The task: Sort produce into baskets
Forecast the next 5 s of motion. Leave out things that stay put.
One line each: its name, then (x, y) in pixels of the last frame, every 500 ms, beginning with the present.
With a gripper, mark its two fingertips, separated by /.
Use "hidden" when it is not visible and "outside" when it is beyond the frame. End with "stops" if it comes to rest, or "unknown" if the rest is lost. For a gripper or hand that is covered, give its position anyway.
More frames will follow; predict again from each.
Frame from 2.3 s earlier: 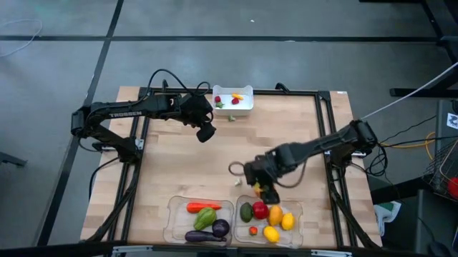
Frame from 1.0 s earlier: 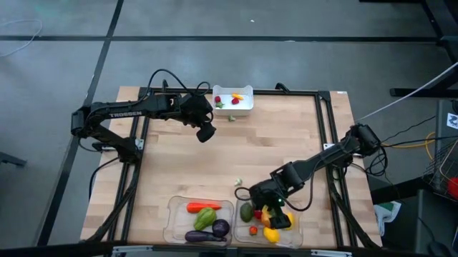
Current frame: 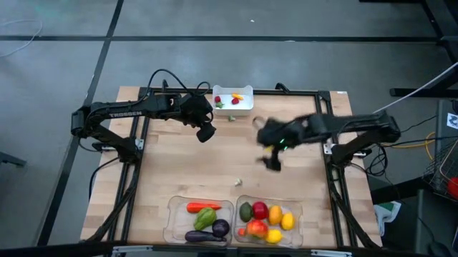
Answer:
robot's left gripper: (210, 121)/(215, 130) (210, 121)/(215, 130) (210, 121)/(215, 130) (210, 121)/(215, 130) (210, 121)/(216, 130) (214, 121)/(221, 129) (233, 145)/(236, 155) (240, 170)/(239, 182) (242, 174)/(241, 186) (241, 177)/(239, 188) (241, 178)/(239, 185)
robot's right gripper: (255, 163)/(256, 144) (267, 133)/(269, 122) (276, 133)/(276, 132) (287, 138)/(287, 137) (295, 136)/(295, 135) (295, 135)/(295, 134) (290, 138)/(290, 137) stops

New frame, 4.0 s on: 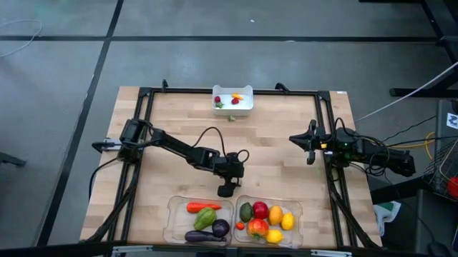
robot's left gripper: (242, 174)/(241, 186) (241, 177)/(239, 188) (241, 178)/(239, 185) (241, 176)/(240, 180) (245, 140)/(246, 144) (229, 93)/(232, 96) (222, 93)/(226, 96) (216, 100)/(220, 102) (216, 100)/(219, 103) (217, 102)/(221, 107) (228, 97)/(232, 103)

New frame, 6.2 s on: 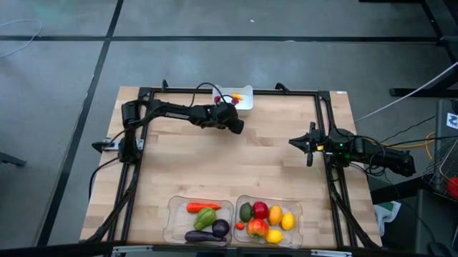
robot's left gripper: (229, 122)/(236, 125) (228, 120)/(235, 121) (228, 121)/(235, 121) (228, 119)/(235, 118) (227, 119)/(234, 118) (229, 120)/(233, 119) (239, 123)/(242, 123) (240, 102)/(244, 103) (233, 90)/(236, 90) (232, 88)/(235, 89) (227, 96)/(230, 98)

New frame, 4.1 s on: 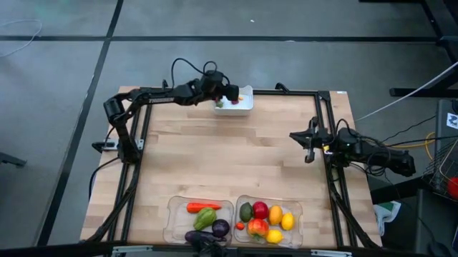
robot's left gripper: (232, 89)/(236, 89) (231, 89)/(235, 90) (225, 98)/(228, 100) (219, 102)/(222, 105) (217, 100)/(224, 104) (210, 86)/(213, 89) (192, 115)/(192, 116) (179, 124)/(179, 124) (180, 129)/(180, 129) (181, 132)/(181, 132) (181, 137)/(181, 137)

